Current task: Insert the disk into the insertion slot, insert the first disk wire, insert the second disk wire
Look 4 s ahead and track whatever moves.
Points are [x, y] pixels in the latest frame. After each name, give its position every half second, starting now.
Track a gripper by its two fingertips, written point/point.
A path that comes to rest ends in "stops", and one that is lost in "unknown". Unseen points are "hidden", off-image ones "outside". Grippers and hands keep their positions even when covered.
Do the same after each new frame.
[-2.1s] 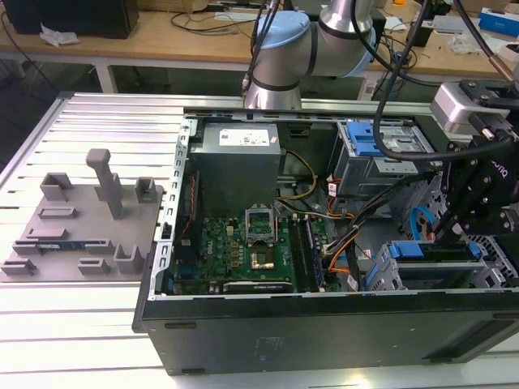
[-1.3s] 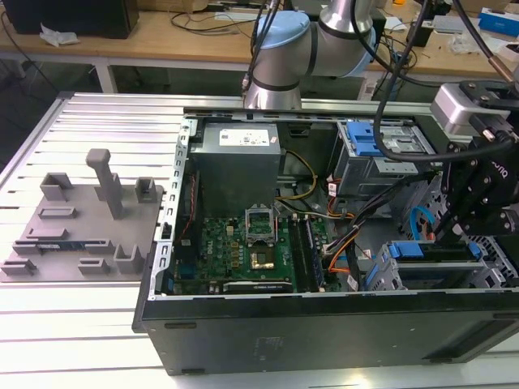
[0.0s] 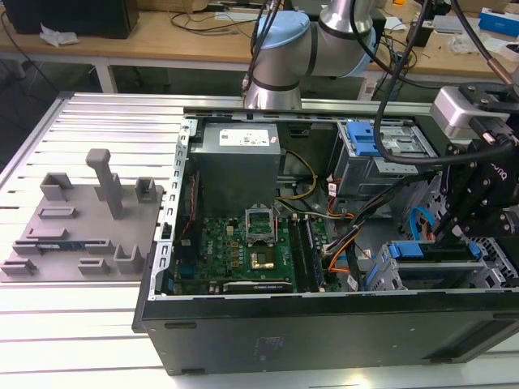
gripper: [444, 234]/[447, 238] [444, 234]/[447, 239] [444, 236]/[446, 240] [443, 237]/[445, 241] [442, 237]/[445, 242] [441, 239]/[443, 244] [440, 240]/[443, 244] [442, 232]/[447, 241] [451, 221]/[456, 229]

